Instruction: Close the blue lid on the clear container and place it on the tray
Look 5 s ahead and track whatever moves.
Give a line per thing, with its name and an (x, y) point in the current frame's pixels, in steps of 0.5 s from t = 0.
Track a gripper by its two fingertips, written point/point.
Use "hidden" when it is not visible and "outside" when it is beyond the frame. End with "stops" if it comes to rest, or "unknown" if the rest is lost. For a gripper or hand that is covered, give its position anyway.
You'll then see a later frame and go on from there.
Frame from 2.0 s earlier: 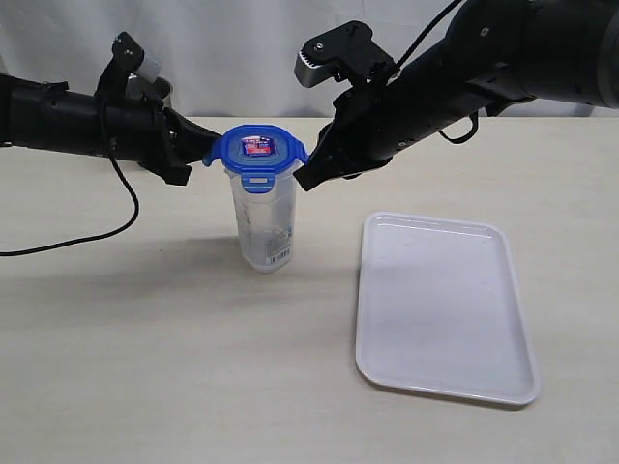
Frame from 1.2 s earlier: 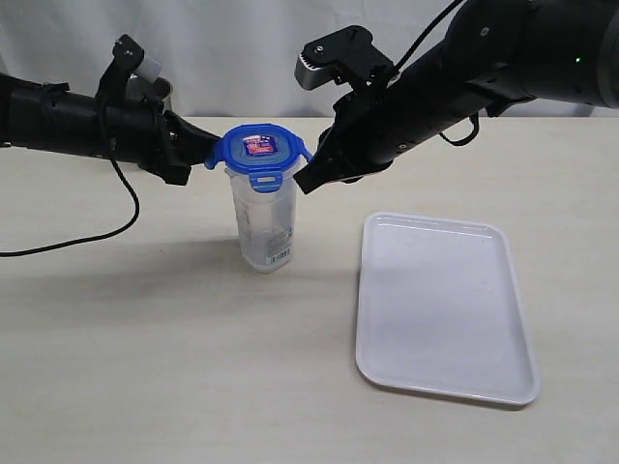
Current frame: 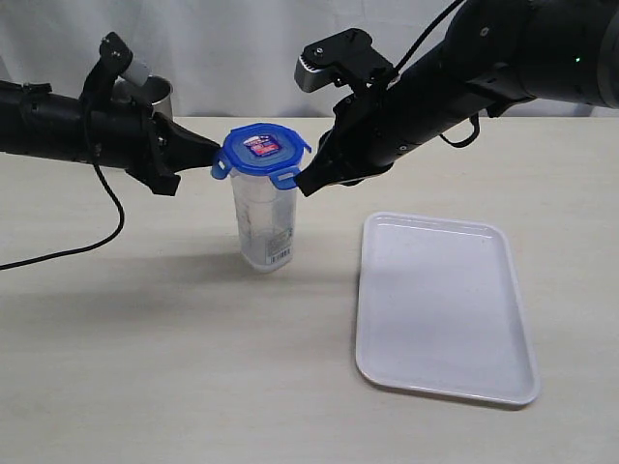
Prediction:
robot's left gripper: (220, 153)/(221, 154) (220, 159)/(221, 161) (211, 166)/(212, 167) (209, 157)/(211, 158) (210, 148)/(211, 150) (214, 157)/(216, 158) (220, 164)/(221, 166) (222, 176)/(223, 178) (194, 165)/(196, 167) (220, 173)/(221, 175) (223, 180)/(224, 182)
robot's right gripper: (309, 180)/(312, 178) (309, 180)/(312, 178) (309, 180)/(312, 178) (308, 111)/(312, 109) (244, 135)/(247, 133) (260, 152)/(264, 150) stops

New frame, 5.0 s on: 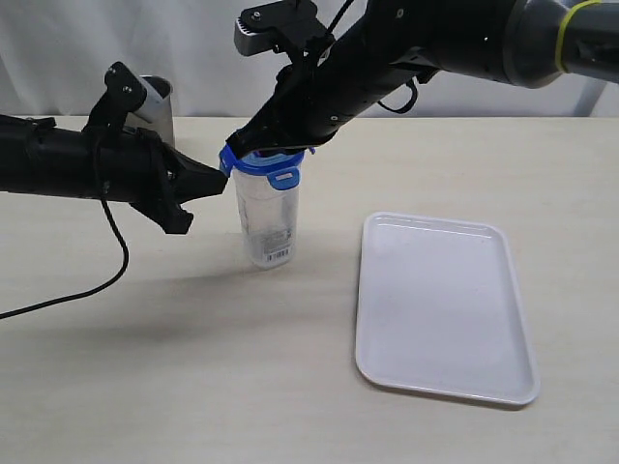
robot's left gripper: (223, 180)/(224, 182) (220, 177)/(222, 179) (162, 153)/(164, 154) (133, 145)/(135, 146) (58, 65)/(62, 66) (132, 154)/(135, 155) (191, 189)/(238, 239) (235, 196)/(275, 247) (267, 183)/(304, 236) (276, 185)/(312, 238) (278, 181)/(314, 234)
robot's right gripper: (260, 155)/(263, 153) (260, 155)/(263, 153) (261, 147)/(266, 144) (256, 80)/(276, 71) (260, 65)/(280, 55) (261, 71)/(281, 62) (261, 72)/(281, 62) (261, 71)/(281, 62) (261, 72)/(281, 63) (262, 76)/(282, 67) (262, 77)/(282, 69)

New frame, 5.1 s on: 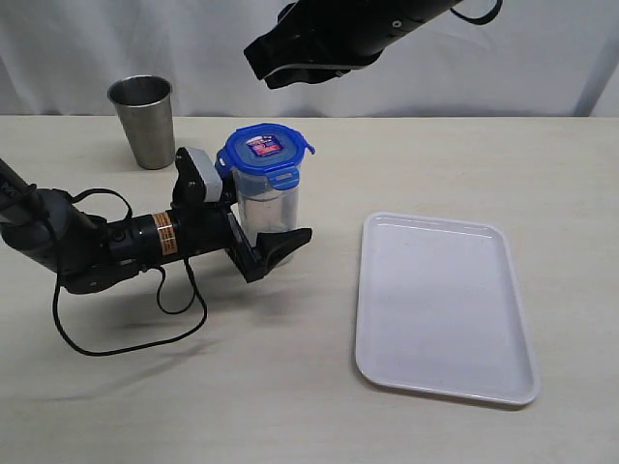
clear plastic container: (267, 208) (273, 213) (274, 216) (272, 224) (268, 230) (262, 228) (266, 230) (267, 231) (267, 231) (266, 230) (263, 225)
blue clip lid: (265, 152) (273, 160) (273, 164) (270, 172) (265, 178) (257, 177) (262, 177) (263, 177) (263, 177) (262, 177) (259, 172)
robot's left gripper: (278, 181)/(314, 234) (284, 187)/(310, 228) (286, 192)/(310, 234) (293, 213)/(303, 258) (293, 214)/(302, 260) (290, 213)/(298, 257) (292, 215)/(301, 260) (292, 215)/(301, 260) (292, 215)/(301, 260) (292, 215)/(301, 260) (290, 211)/(301, 254)
robot's right gripper: (262, 78)/(282, 69) (279, 112)/(299, 104) (304, 121)/(348, 110) (292, 166)/(331, 167) (278, 180)/(313, 183) (263, 186)/(291, 192) (277, 179)/(312, 176) (277, 148)/(300, 129) (257, 199)/(262, 160) (272, 223)/(275, 187) (275, 230)/(275, 193)

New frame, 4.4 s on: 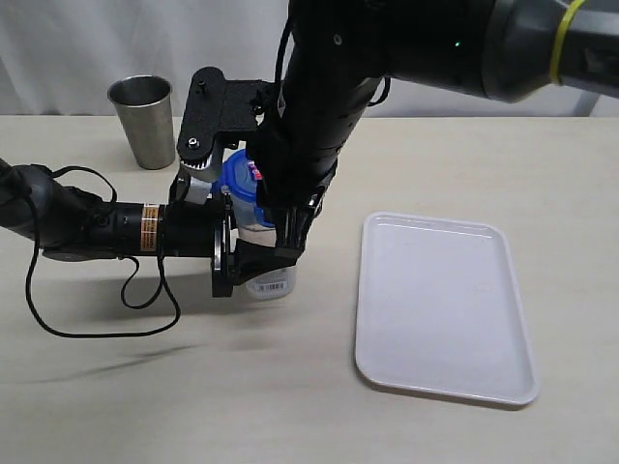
clear plastic container: (267, 231) (263, 226) (260, 221) (256, 217) (260, 215) (262, 217) (264, 231) (267, 246) (270, 246) (271, 222) (272, 221)
blue clip lid: (263, 178) (260, 173) (257, 168) (253, 162) (260, 185) (266, 208) (271, 235) (273, 260) (279, 255) (280, 193) (286, 180)
robot's left gripper: (292, 215)/(301, 260) (291, 212)/(301, 256) (284, 205)/(297, 247) (280, 201)/(294, 242) (291, 203)/(297, 261) (298, 176)/(295, 242) (304, 195)/(295, 258) (303, 214)/(291, 277) (303, 212)/(295, 278) (298, 187)/(307, 242) (297, 200)/(307, 250)
robot's right gripper: (271, 222)/(274, 185) (274, 230)/(275, 194) (266, 228)/(265, 190) (256, 226)/(254, 189) (249, 248)/(258, 198) (260, 268)/(272, 213) (259, 237)/(269, 187) (262, 277)/(271, 234) (264, 259)/(275, 218) (257, 184)/(278, 145) (282, 180)/(285, 177)

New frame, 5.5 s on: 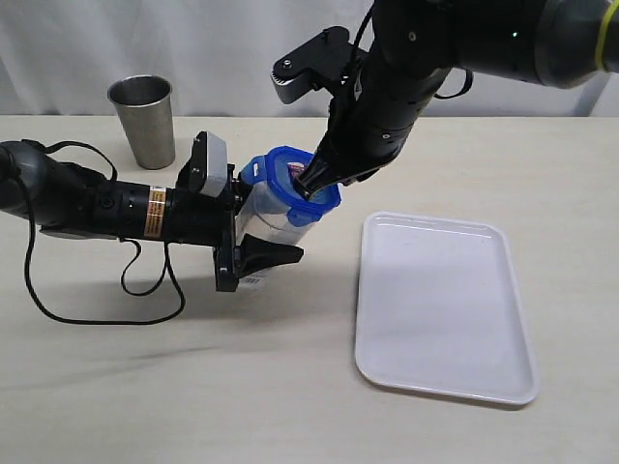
blue clip lid: (295, 182) (280, 178) (282, 177) (281, 187) (280, 188) (290, 185) (295, 187) (297, 189) (300, 187) (299, 183) (299, 181)
robot's right gripper: (337, 181)/(340, 178) (332, 219)/(335, 216) (298, 137)/(302, 135) (290, 185)/(293, 184) (289, 184)/(293, 183) (324, 183)/(328, 181) (325, 195)/(328, 193) (292, 177)/(328, 163) (251, 182)/(290, 171) (251, 185)/(281, 175) (255, 195)/(284, 179)

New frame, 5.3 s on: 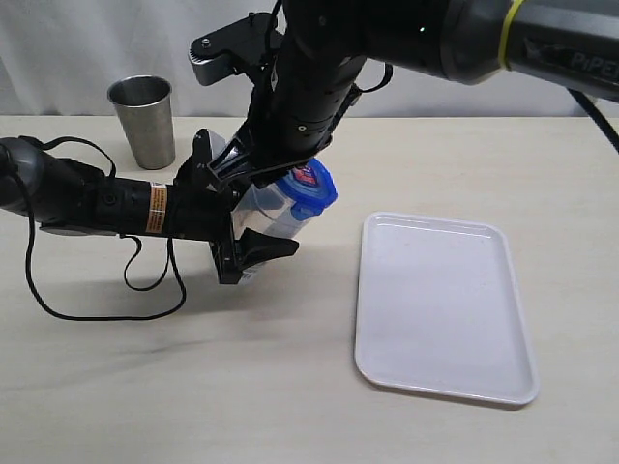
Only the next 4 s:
clear plastic container: (274, 219) (275, 219) (276, 222) (307, 209) (338, 195) (368, 182) (381, 193) (389, 199) (476, 204)
blue clip lid: (299, 180) (301, 180) (301, 183) (341, 199) (381, 216) (422, 232) (437, 238) (445, 245) (545, 174)
robot's left gripper: (289, 204)/(301, 251) (289, 203)/(301, 251) (292, 205)/(302, 255) (289, 201)/(298, 251) (359, 182)/(349, 242) (406, 165)/(357, 207) (416, 173)/(373, 222) (424, 181)/(381, 230) (493, 178)/(510, 247)
robot's right gripper: (252, 199)/(279, 180) (265, 202)/(288, 178) (250, 183)/(275, 159) (296, 54)/(305, 47) (537, 73)/(542, 69) (605, 91)/(610, 86) stops

